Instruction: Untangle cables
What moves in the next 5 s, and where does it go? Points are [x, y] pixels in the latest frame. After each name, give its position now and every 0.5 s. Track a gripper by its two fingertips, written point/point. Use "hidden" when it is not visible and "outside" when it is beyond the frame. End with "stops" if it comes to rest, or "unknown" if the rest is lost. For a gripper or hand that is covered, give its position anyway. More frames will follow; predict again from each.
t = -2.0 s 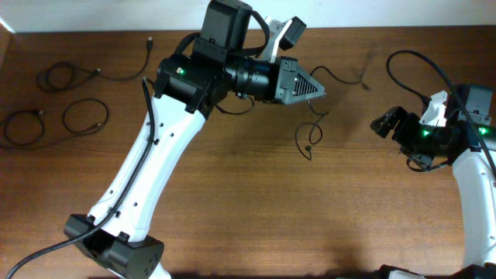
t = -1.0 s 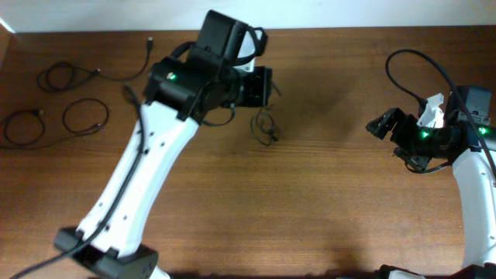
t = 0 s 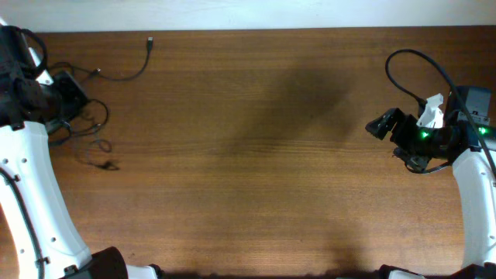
thin black cable: [93, 144] [115, 138] [107, 143] [59, 159] [45, 163] [40, 168] [26, 196] [23, 203] stops
robot's left gripper: [78, 105]/[78, 105] [91, 103]/[91, 103] [69, 124]/[69, 124] [6, 147]/[6, 147] [7, 163]/[7, 163] outside outside outside outside/[3, 212] outside/[16, 185] [23, 228]/[41, 194]

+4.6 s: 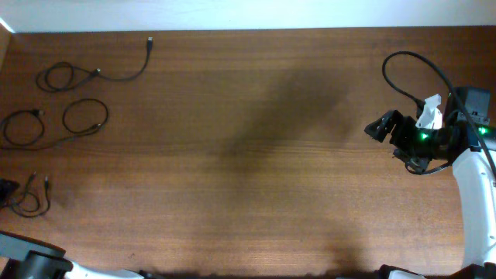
thin black cable: [26, 201] [26, 201] [27, 201] [27, 201] [27, 201] [27, 201] [28, 200] [34, 196] [36, 193] [43, 186] [46, 182]
robot's left gripper: outside/[18, 184] [30, 232]/[48, 198] [10, 190]/[44, 162] outside outside/[10, 199] outside outside/[3, 207] [6, 202]/[6, 202] [12, 199]/[12, 199] [17, 192]/[17, 192] [26, 183]/[26, 183]

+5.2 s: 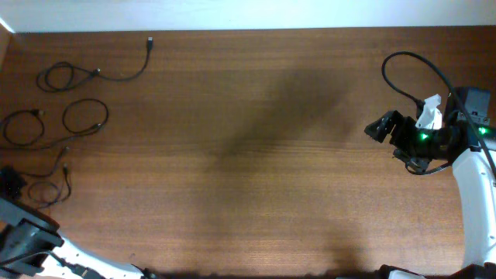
thin black cable: [44, 184] [34, 199] [32, 202] [29, 204] stops
robot's left gripper: [21, 195]/[21, 195] [1, 216]/[32, 188] outside/[24, 171] outside/[25, 183] outside [77, 73]/[103, 53] [173, 78]/[210, 73] stops
robot's right gripper: [367, 130]/[393, 151] [367, 129]/[393, 151] [367, 130]/[393, 151] [367, 129]/[393, 151] [366, 130]/[393, 152] [361, 144]/[387, 168] [358, 171]/[386, 192] [362, 191]/[396, 202] [368, 188]/[405, 199] [356, 181]/[395, 177] [348, 172]/[387, 159]

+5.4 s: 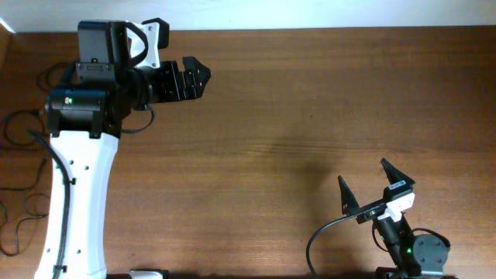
robot's left gripper: [171, 78]/[209, 73] [171, 78]/[209, 73] [171, 78]/[209, 73] [171, 78]/[209, 73] [168, 78]/[207, 73] [146, 124]/[189, 116] [134, 176]/[178, 172] [150, 169]/[190, 174] [150, 164]/[191, 171] [150, 165]/[191, 172] [147, 167]/[188, 173]
robot's right gripper: [341, 176]/[380, 160] [351, 171]/[392, 165] [356, 169]/[397, 166] stops

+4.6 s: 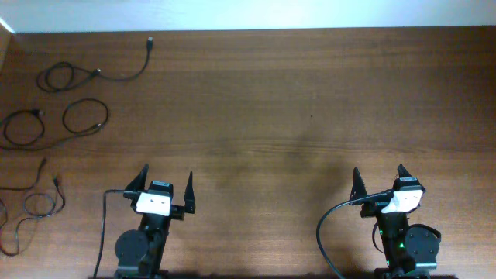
robot's left gripper: [149, 165]/[190, 172] [146, 167]/[188, 173] [143, 168]/[185, 172] [139, 170]/[180, 170] stops

